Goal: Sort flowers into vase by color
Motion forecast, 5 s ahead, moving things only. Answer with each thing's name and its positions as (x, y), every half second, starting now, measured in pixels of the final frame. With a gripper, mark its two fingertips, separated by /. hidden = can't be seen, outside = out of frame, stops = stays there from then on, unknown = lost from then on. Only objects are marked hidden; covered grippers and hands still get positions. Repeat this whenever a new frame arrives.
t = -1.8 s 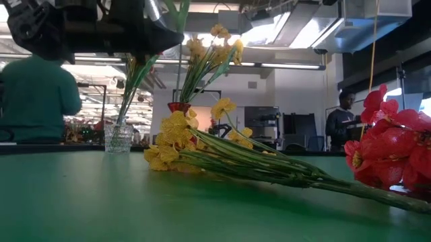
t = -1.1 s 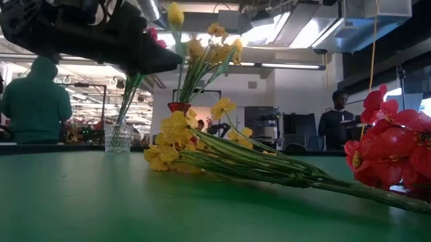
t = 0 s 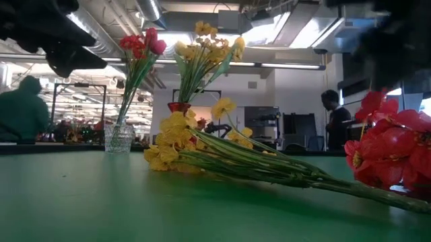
red flower bunch: (399, 152) (400, 152) (397, 156) (389, 157) (389, 157) (389, 157) hidden hidden hidden (223, 5) hidden
robot's left gripper: (105, 64)/(94, 44) (103, 61)/(90, 41) (104, 60)/(91, 40) (109, 42)/(95, 19) (110, 42)/(97, 20) (111, 40)/(98, 17) (116, 36)/(109, 14) outside outside outside outside
robot's right gripper: (413, 69)/(374, 105) outside outside outside outside outside (384, 71)/(384, 71) outside outside outside outside

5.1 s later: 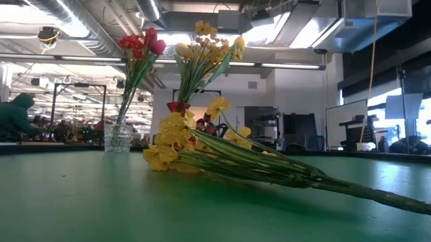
red flower bunch: hidden (129, 8) (120, 6) (114, 7) (120, 31) (121, 56) (120, 69) (119, 74) (119, 77) stops
robot's left gripper: outside outside outside outside (118, 24)/(118, 24) (122, 42)/(122, 42) (117, 66)/(119, 66) (109, 74)/(119, 76) (94, 80)/(109, 86) (96, 102)/(110, 102) (92, 85)/(76, 53)
robot's right gripper: outside outside outside outside outside outside outside outside outside outside outside/(279, 4)

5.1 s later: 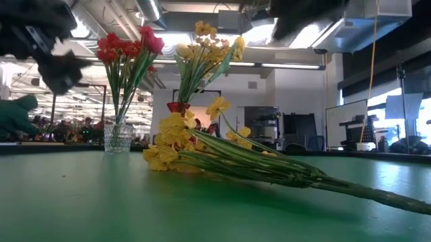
yellow tulip: (182, 89) (182, 89) (182, 89) (182, 89) (182, 89) (182, 89) (180, 88) (174, 83) (169, 76) (164, 70) (164, 70)
yellow flower bunch: (256, 161) (256, 161) (256, 166) (230, 86) (205, 5) (181, 10) (185, 29) (183, 50) (184, 54) (186, 58) (185, 61)
red glass vase: (177, 134) (177, 134) (177, 134) (177, 134) (177, 134) (177, 134) (179, 134) (183, 135) (187, 135) stops
robot's left gripper: (89, 64)/(66, 27) (74, 46)/(39, 5) (78, 38)/outside (78, 38)/outside (82, 12)/outside (89, 11)/outside (93, 11)/outside stops
robot's right gripper: (272, 21)/(275, 42) (256, 126)/(270, 135) (260, 184)/(266, 182) (239, 63)/(239, 63) outside outside (182, 30)/(182, 30) (176, 43)/(177, 45) (182, 47)/(184, 48) (187, 52)/(192, 54) (190, 48)/(205, 52)

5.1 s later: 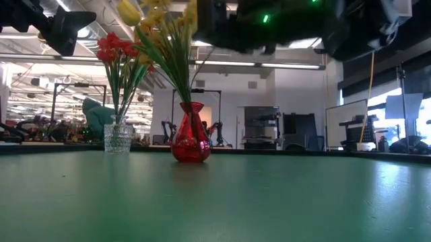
robot's left gripper: (92, 12)/outside (101, 23)/outside (118, 23)/(117, 18) (135, 55)/(135, 55) (126, 77)/(126, 76) (125, 79)/(125, 79) stops
robot's right gripper: (193, 39)/(209, 44) outside outside/(288, 4) (300, 50)/(299, 50) (309, 67)/(309, 67) (312, 60)/(312, 60) (329, 70)/(329, 70) (338, 63)/(338, 63) (335, 66)/(335, 66) stops

